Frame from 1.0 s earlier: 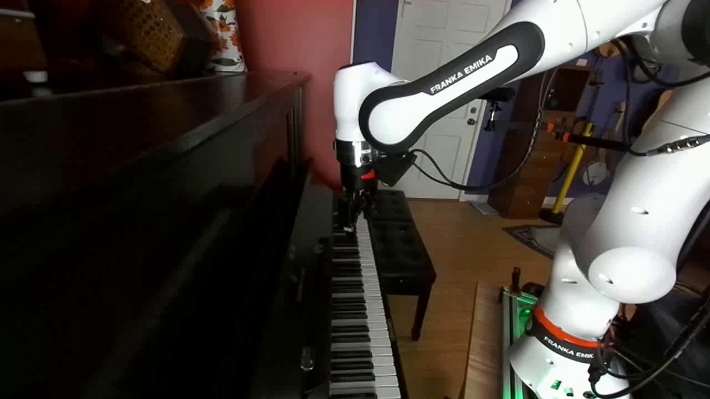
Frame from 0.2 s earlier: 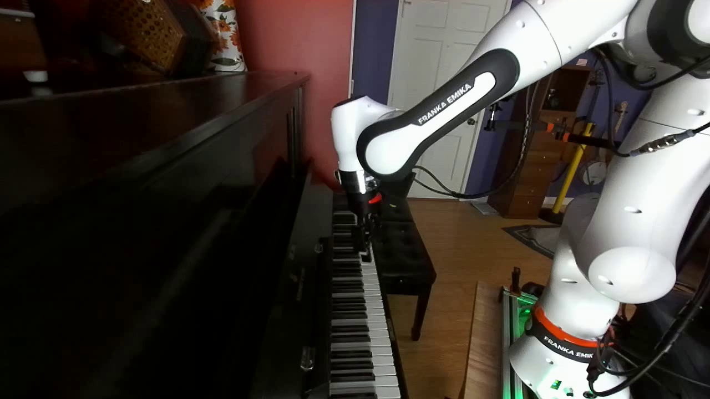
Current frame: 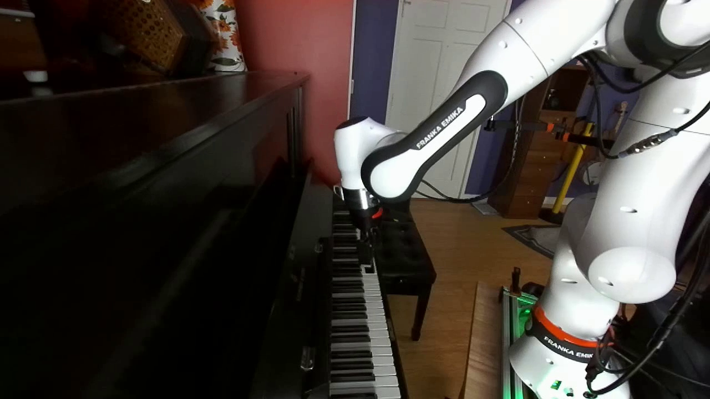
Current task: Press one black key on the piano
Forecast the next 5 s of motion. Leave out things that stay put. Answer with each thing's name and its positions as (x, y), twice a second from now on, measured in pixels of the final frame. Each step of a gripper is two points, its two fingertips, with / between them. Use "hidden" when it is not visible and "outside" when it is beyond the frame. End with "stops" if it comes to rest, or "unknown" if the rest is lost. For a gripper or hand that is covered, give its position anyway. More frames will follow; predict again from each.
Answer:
gripper: (376, 250)/(371, 272) (360, 259)/(352, 280) (357, 259)/(349, 279) (353, 269)/(347, 283) (350, 283)/(349, 285) (355, 285)/(355, 285) (353, 287)/(353, 287) (348, 290)/(348, 290) (348, 292)/(348, 292) (346, 289)/(346, 289) (345, 272)/(341, 283)

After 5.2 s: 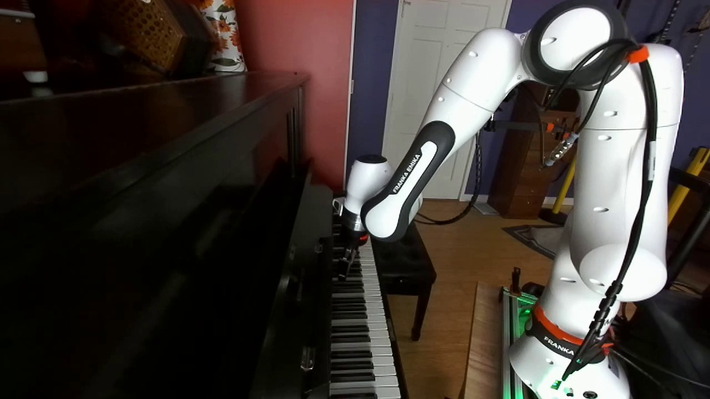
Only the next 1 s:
gripper: (348, 266)/(342, 281) (358, 252)/(350, 271) (367, 240)/(358, 258)

